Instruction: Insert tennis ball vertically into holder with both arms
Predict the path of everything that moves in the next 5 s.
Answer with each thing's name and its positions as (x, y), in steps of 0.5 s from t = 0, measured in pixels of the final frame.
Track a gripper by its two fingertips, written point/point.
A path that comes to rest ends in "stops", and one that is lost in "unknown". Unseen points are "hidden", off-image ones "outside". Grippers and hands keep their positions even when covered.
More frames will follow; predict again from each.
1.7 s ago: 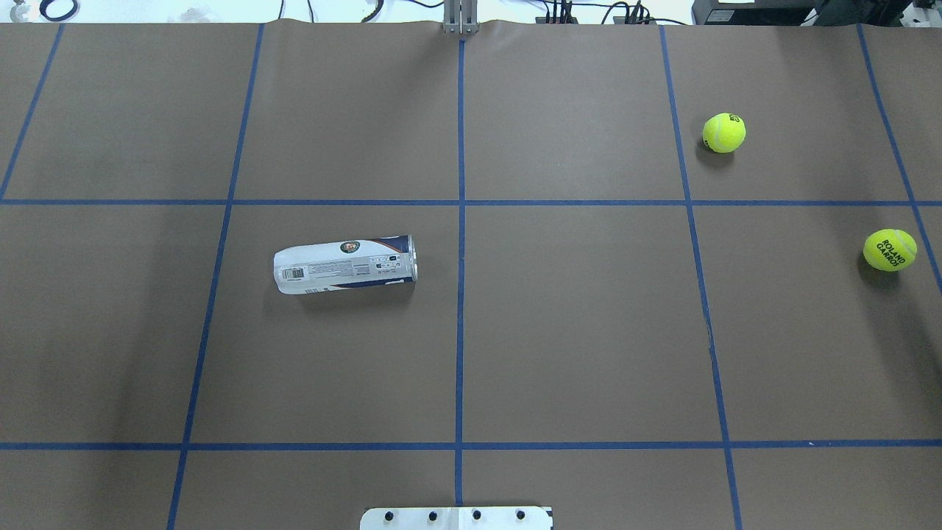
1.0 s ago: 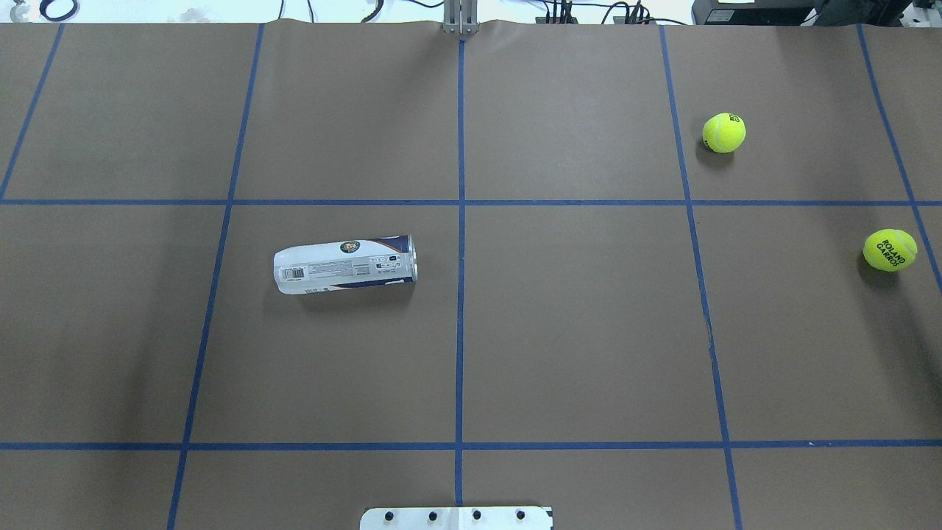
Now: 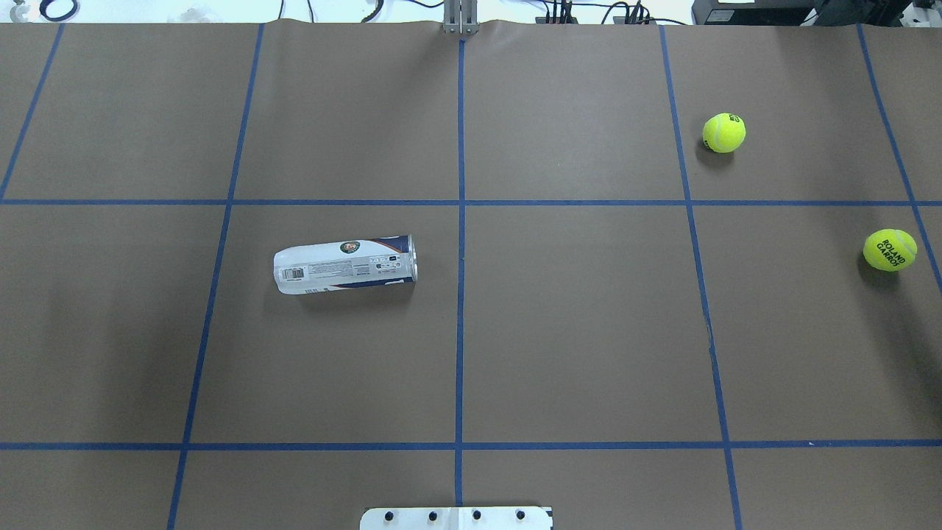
robot's left gripper: outside outside outside/(40, 60) outside/(189, 35) (288, 33)/(320, 79) (347, 103)/(363, 157) (362, 161)/(365, 216) (375, 189)/(377, 244) (385, 204)/(388, 258) (393, 219)/(398, 272) (397, 221)/(401, 272)

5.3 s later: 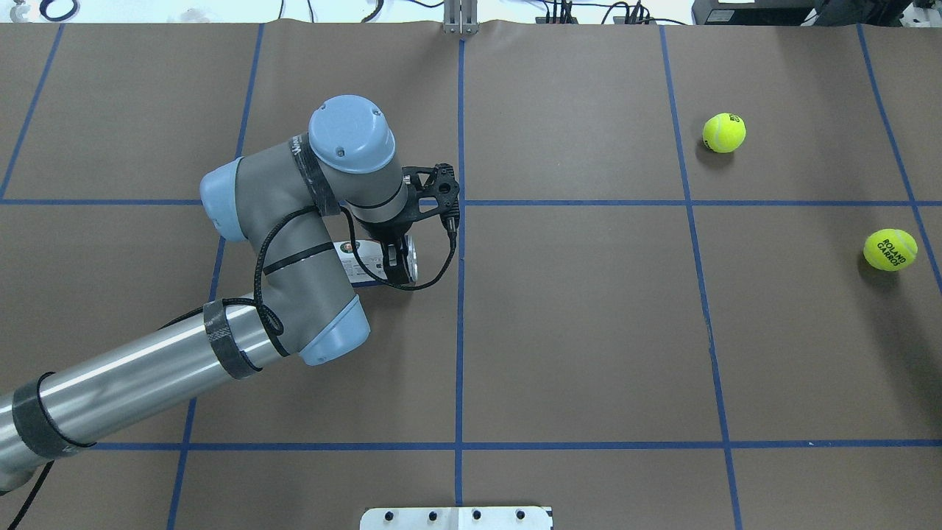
clear tennis ball can: (346, 265) (346, 265) (346, 264) (346, 262) (358, 243) (395, 206) (474, 171) (480, 171) (480, 179) (465, 205) (463, 225)
robot's left gripper: (397, 224)/(401, 274) (399, 232)/(405, 282) (402, 236)/(407, 284) (401, 236)/(405, 280) (411, 218)/(415, 258) (457, 164)/(468, 210) (504, 112)/(526, 159) (496, 76)/(524, 120) (476, 119)/(503, 161) (466, 152)/(490, 193) (469, 175)/(492, 217)

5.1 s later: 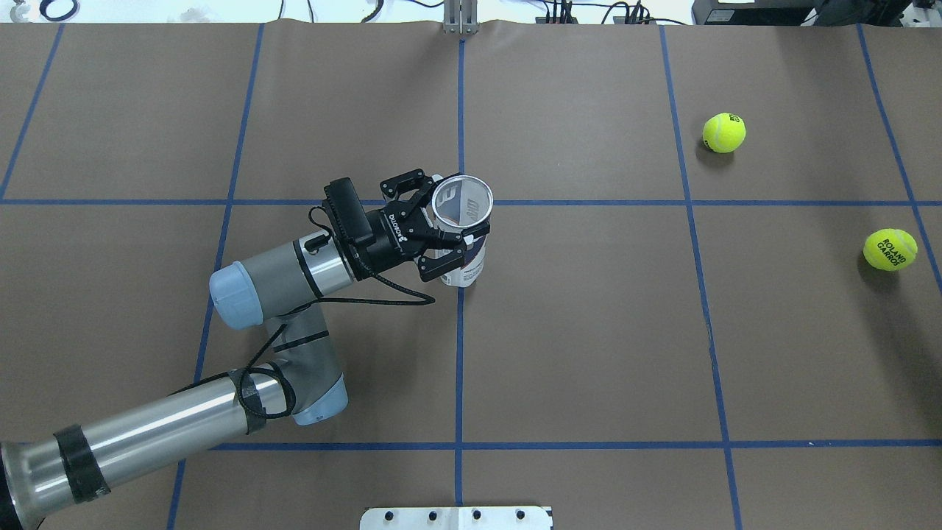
yellow tennis ball: (889, 250) (889, 250) (889, 250) (889, 250) (889, 250) (889, 250) (889, 250) (889, 250) (889, 250) (877, 237) (808, 184)
robot's left gripper: (466, 180)/(489, 222) (465, 191)/(490, 238) (467, 195)/(492, 243) stops
robot's right gripper: outside outside outside outside (911, 197)/outside (890, 230)/(940, 219) (886, 241)/(934, 230) (881, 249)/(928, 238) (873, 256)/(920, 243) (866, 250)/(899, 239) (802, 191)/(836, 186)

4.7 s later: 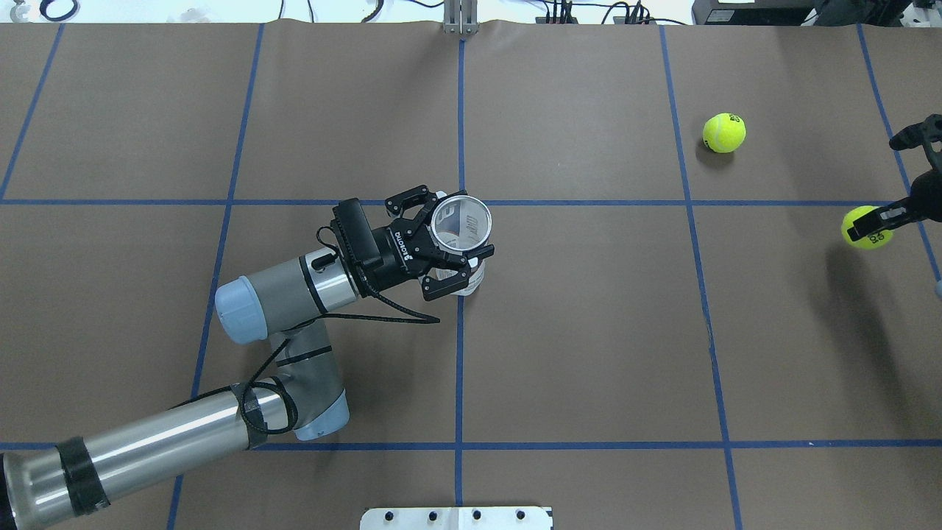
yellow tennis ball: (867, 227) (764, 152) (665, 145) (566, 150) (487, 190) (468, 217) (467, 244) (467, 259) stops
robot's right gripper: (849, 232)/(882, 223) (751, 156)/(786, 155) (638, 126)/(678, 134) (539, 142)/(585, 154) (460, 186)/(510, 198) (443, 209)/(494, 218) (432, 208)/(504, 219) (438, 210)/(510, 219) (471, 189)/(542, 192) (556, 137)/(625, 132) (654, 107)/(718, 95)

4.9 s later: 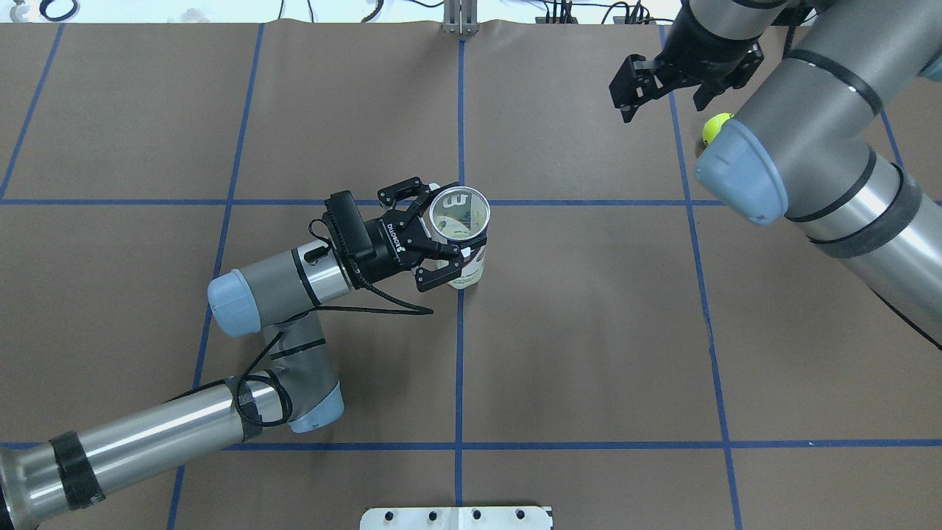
yellow tennis ball: (723, 132) (723, 132) (723, 132) (723, 132) (723, 132) (721, 131) (718, 128) (688, 102) (639, 109) (557, 137) (482, 175)
robot's right gripper: (628, 116)/(694, 104) (697, 92)/(753, 79) (718, 98)/(767, 84) (716, 107)/(762, 95) (702, 130)/(747, 119) (702, 141)/(744, 129) (699, 135)/(731, 126) (667, 108)/(700, 103) (618, 111)/(658, 111) (520, 136)/(567, 143) (450, 171)/(501, 180)

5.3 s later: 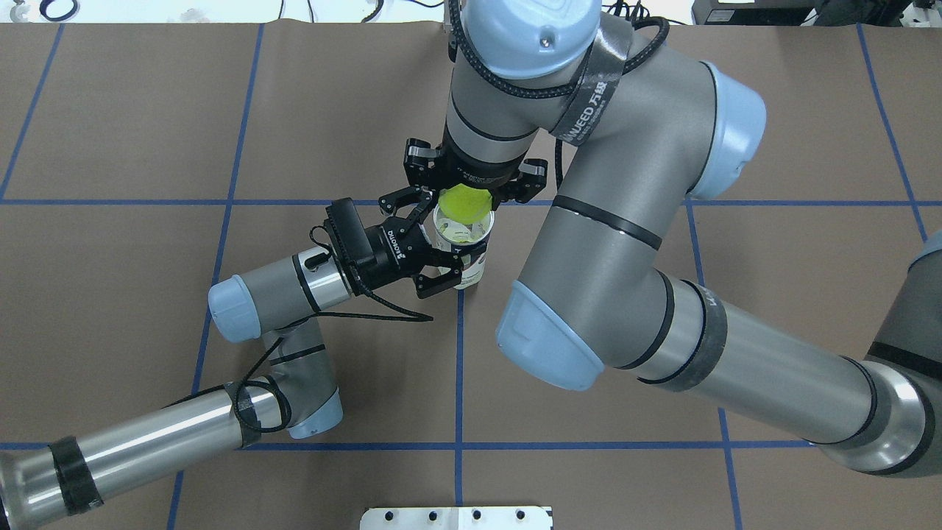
yellow tennis ball: (465, 200) (466, 216) (467, 226) (467, 236) stops
robot's left gripper: (461, 196)/(485, 244) (462, 196)/(486, 243) (462, 195)/(486, 243) (462, 194)/(486, 242) (465, 187)/(490, 237) (470, 173)/(497, 229) (421, 120)/(455, 177) (262, 55)/(304, 105) (117, 26)/(169, 72) outside/(40, 75) outside
robot's right gripper: (439, 193)/(490, 201) (431, 201)/(501, 210) (429, 201)/(502, 209) (436, 194)/(509, 200) (515, 149)/(585, 148) (623, 105)/(690, 96) (746, 59)/(808, 44) (840, 57)/(894, 43) (941, 83)/outside outside outside

